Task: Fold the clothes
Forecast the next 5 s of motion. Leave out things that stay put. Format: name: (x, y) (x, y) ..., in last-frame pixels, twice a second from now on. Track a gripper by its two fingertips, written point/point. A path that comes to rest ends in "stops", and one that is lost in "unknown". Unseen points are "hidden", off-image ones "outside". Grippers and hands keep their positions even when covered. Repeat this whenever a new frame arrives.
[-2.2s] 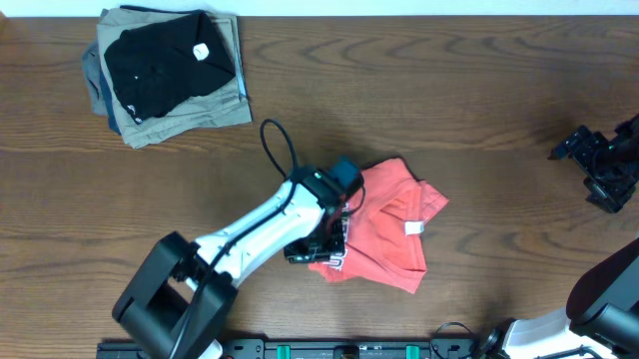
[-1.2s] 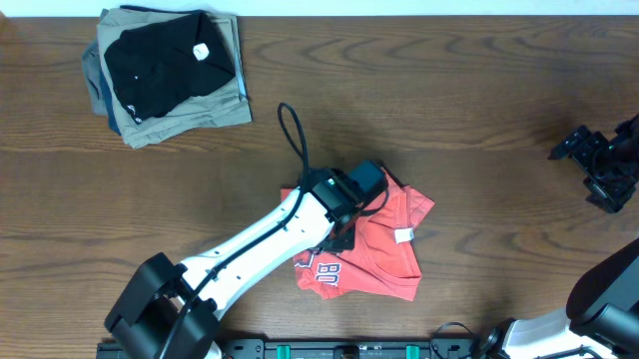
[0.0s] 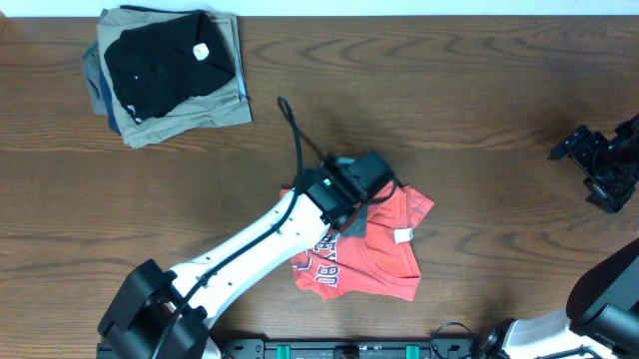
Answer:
red printed t-shirt: (359, 236) (359, 236) (360, 229) (360, 220) (360, 219) (358, 217) stops
robot's left gripper: (342, 215)/(344, 215) (359, 217)/(361, 218) (374, 188)/(378, 189) (360, 133)/(373, 134) (382, 163)/(393, 165) (367, 148)/(377, 148) (342, 137)/(382, 139) (310, 226)/(343, 228) (307, 273)/(336, 275) (286, 260)/(329, 264) (226, 221)/(270, 204)

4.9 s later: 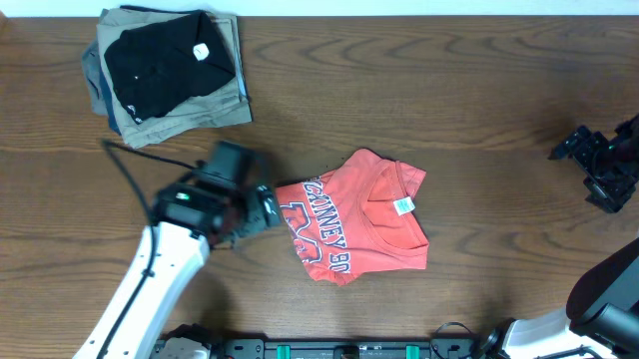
red printed t-shirt: (356, 215) (357, 215) (358, 215) (358, 216) (334, 193) (296, 125) (242, 78) (206, 58) (191, 57) (180, 59) (173, 60)
robot's left gripper: (222, 225)/(269, 209) (263, 247)/(299, 231) (290, 237)/(320, 220) (311, 239)/(312, 238) (289, 191)/(290, 191) (256, 107)/(257, 107) (203, 56)/(204, 56) (163, 36)/(165, 36) (127, 42)/(128, 41) (74, 83)/(108, 61) (118, 24)/(152, 10)

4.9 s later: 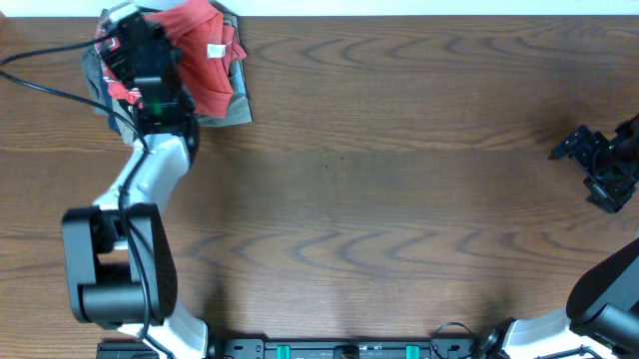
robot's left gripper: (107, 33)/(140, 18) (131, 59)/(161, 49) (112, 55)/(158, 41) (105, 88)/(167, 71) (170, 208)/(228, 201) (177, 252)/(233, 245) (185, 219)/(239, 218) (172, 204)/(224, 202) (169, 195)/(220, 194) (169, 203)/(219, 199) (169, 204)/(219, 199)

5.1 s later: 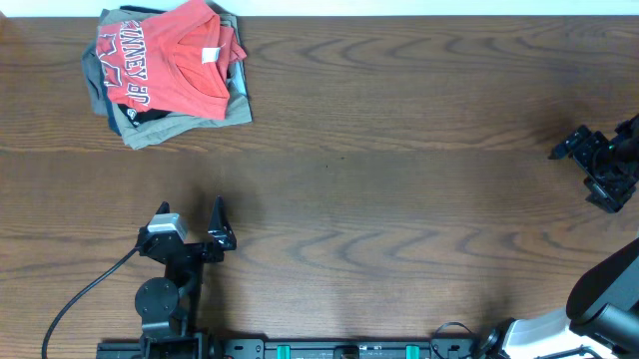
robot's right gripper: (552, 158)/(588, 197) (552, 158)/(587, 197) (554, 154)/(590, 193) (544, 130)/(593, 165) (532, 167)/(591, 189) (478, 208)/(529, 211) (461, 197)/(510, 192) (463, 195)/(512, 193) (460, 200)/(510, 199) stops

